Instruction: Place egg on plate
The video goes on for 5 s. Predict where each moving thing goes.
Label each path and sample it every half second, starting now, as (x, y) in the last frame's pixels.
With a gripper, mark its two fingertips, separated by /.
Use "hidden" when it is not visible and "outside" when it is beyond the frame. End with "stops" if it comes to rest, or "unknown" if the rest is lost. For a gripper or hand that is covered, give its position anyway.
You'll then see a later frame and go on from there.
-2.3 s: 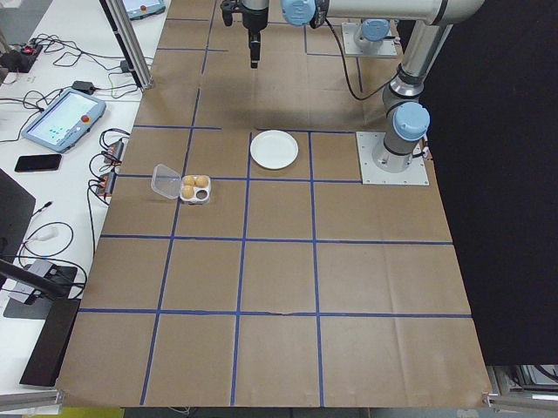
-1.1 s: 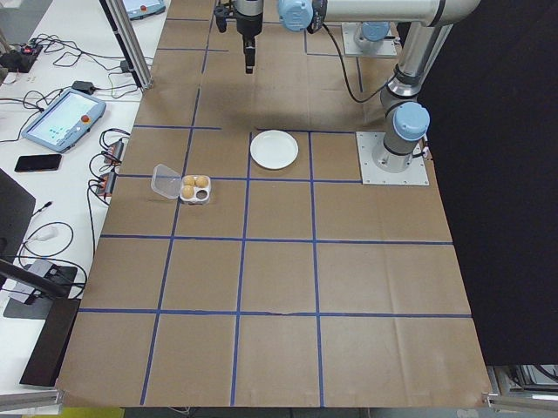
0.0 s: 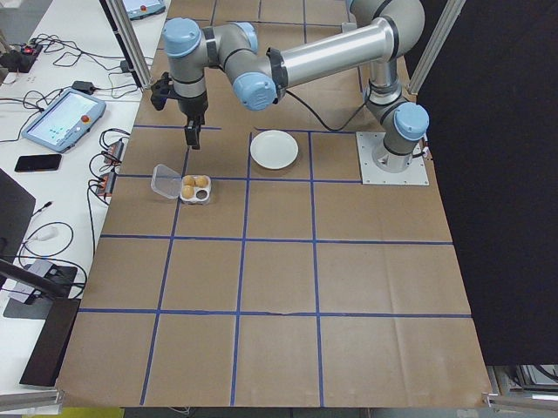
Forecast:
brown egg: (201, 181) (201, 181) (201, 181) (201, 181) (201, 181) (201, 181) (201, 181) (210, 162) (219, 142) (237, 136) (259, 139)
black gripper: (195, 149)/(189, 144) (186, 175)/(181, 169) (190, 181)/(188, 173) (194, 187)/(195, 177) (196, 191)/(200, 180) (197, 189)/(200, 180) (198, 187)/(200, 180) (207, 168)/(207, 161) (217, 148)/(215, 141) (236, 143)/(234, 135) (258, 145)/(257, 137)

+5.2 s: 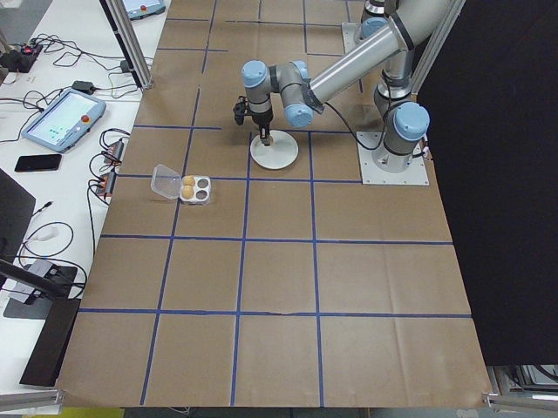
black gripper: (266, 145)/(265, 138) (264, 143)/(264, 135) (258, 142)/(257, 133) (238, 140)/(236, 133) (218, 139)/(214, 133) (190, 162)/(195, 161) (177, 175)/(188, 175) (176, 180)/(193, 177) (175, 186)/(197, 180) (175, 189)/(199, 182) (177, 191)/(198, 185)

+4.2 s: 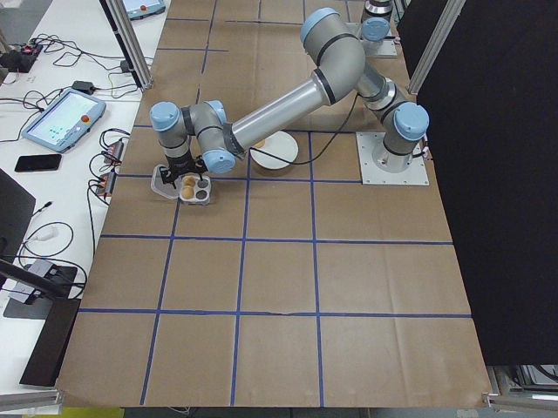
brown egg: (187, 192) (187, 192) (187, 192) (187, 192) (187, 192) (187, 188) (194, 174) (227, 152) (260, 130) (270, 130) (268, 141)
black gripper: (174, 187)/(199, 180) (176, 190)/(198, 183) (177, 192)/(198, 186) (178, 194)/(197, 188) (180, 194)/(195, 189) (180, 190)/(194, 185) (187, 176)/(201, 171) (222, 155)/(230, 149) (257, 135)/(260, 127) (269, 135)/(269, 126) (269, 144)/(269, 137)

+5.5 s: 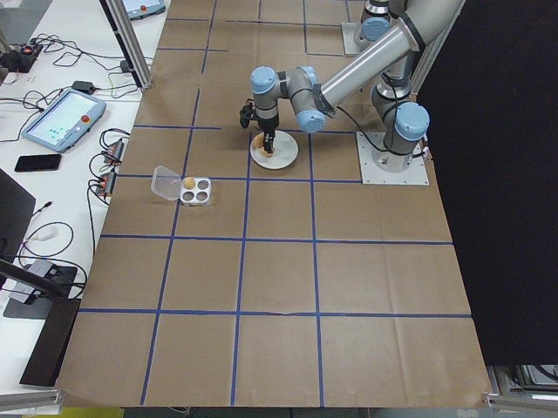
brown egg: (188, 183) (188, 183) (188, 183) (188, 183) (188, 183) (188, 184) (188, 185) (188, 185) (189, 177) (190, 169) (199, 158)
black gripper: (269, 153)/(269, 146) (250, 154)/(249, 148) (231, 154)/(228, 149) (212, 157)/(206, 153) (184, 181)/(178, 176) (184, 185)/(179, 180) (186, 190)/(181, 183) (187, 192)/(182, 185) (188, 184)/(184, 177) (189, 176)/(185, 169) (198, 165)/(194, 158)

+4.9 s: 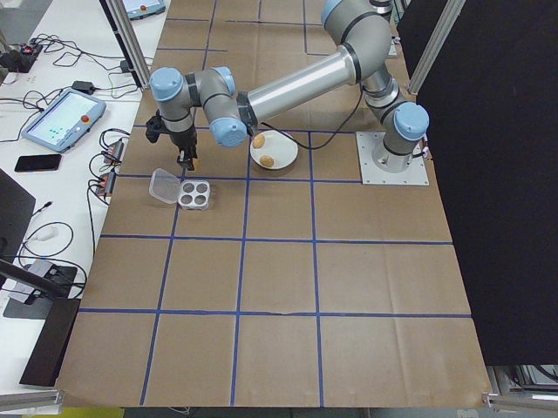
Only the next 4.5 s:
brown egg: (191, 163) (225, 143) (259, 123) (265, 139) (265, 147) (261, 150) stops
black gripper: (190, 170)/(186, 163) (225, 149)/(222, 142) (260, 128)/(258, 121) (267, 144)/(265, 137) (271, 149)/(269, 141) (273, 144)/(272, 136) (271, 126)/(270, 118) (265, 95)/(266, 87) (263, 77)/(264, 69) (264, 72)/(264, 64)

